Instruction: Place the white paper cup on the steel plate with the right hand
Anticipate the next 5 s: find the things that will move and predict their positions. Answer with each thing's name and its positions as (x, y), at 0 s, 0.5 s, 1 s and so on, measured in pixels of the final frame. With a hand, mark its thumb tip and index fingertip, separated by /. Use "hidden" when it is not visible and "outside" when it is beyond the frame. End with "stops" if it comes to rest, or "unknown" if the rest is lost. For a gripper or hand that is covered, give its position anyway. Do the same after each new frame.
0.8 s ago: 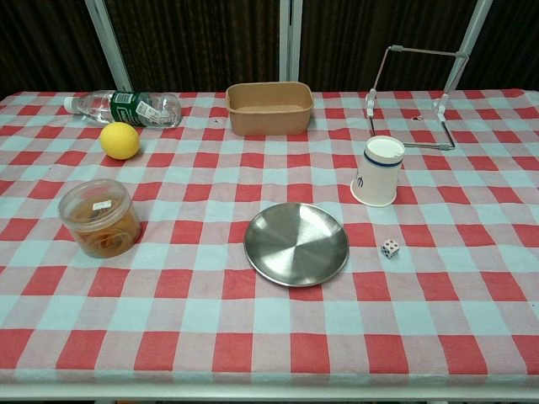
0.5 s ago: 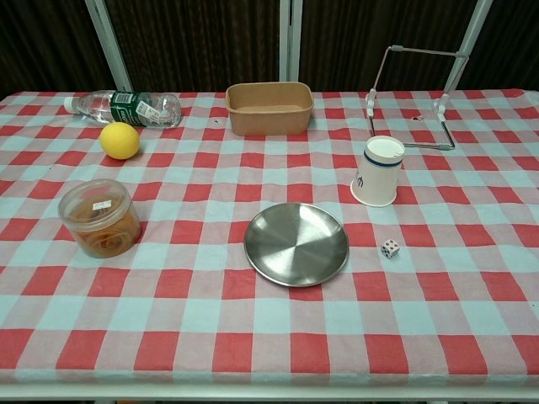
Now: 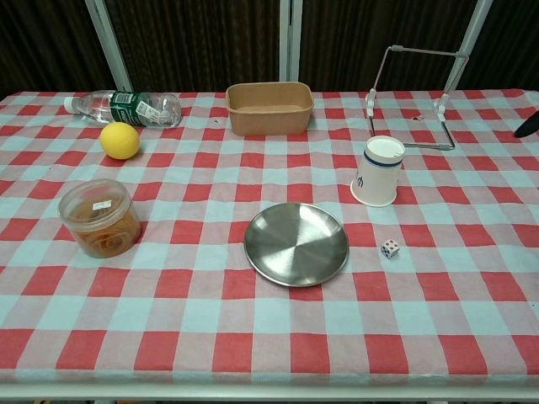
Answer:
small white die: (390, 248) (390, 248) (385, 245) (366, 241) (297, 236) (290, 240) (289, 241) (289, 241) (289, 241) (289, 241) hidden
white paper cup: (378, 172) (378, 172) (378, 172) (378, 172) (378, 172) (378, 172) (378, 172) (378, 172) (336, 180) (299, 199) (289, 224)
robot hand: (537, 173)/(515, 136) (419, 240)/(390, 217) (399, 245)/(381, 229) (369, 247)/(358, 237) (302, 242)/(291, 234) (350, 159)/(326, 94) (402, 170)/(380, 111) (382, 175)/(367, 125) (342, 183)/(322, 144) (306, 204)/(283, 171) (293, 229)/(270, 197)

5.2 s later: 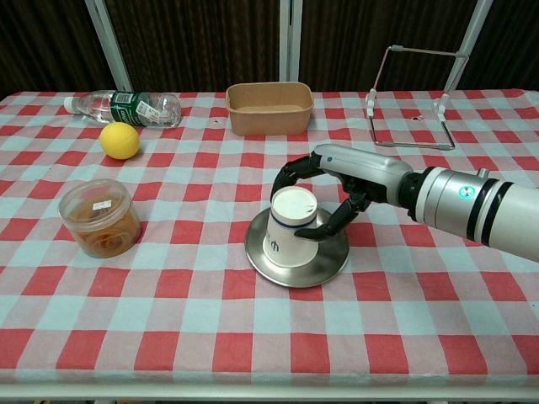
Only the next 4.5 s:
white paper cup: (291, 227) (292, 228) (295, 224) (293, 232) (294, 229) (295, 220) (295, 220) (296, 228) (327, 157) (392, 173)
round steel plate: (297, 245) (297, 238) (298, 238) (298, 238) (297, 238) (297, 238) (297, 241) (296, 247) (302, 231) (302, 231)
robot hand: (295, 233)/(272, 201) (296, 236)/(272, 204) (299, 231)/(275, 199) (298, 239)/(272, 207) (299, 234)/(274, 202) (299, 225)/(276, 194) (299, 225)/(276, 194) (299, 234)/(275, 203) (333, 161)/(314, 127) (394, 175)/(380, 146)

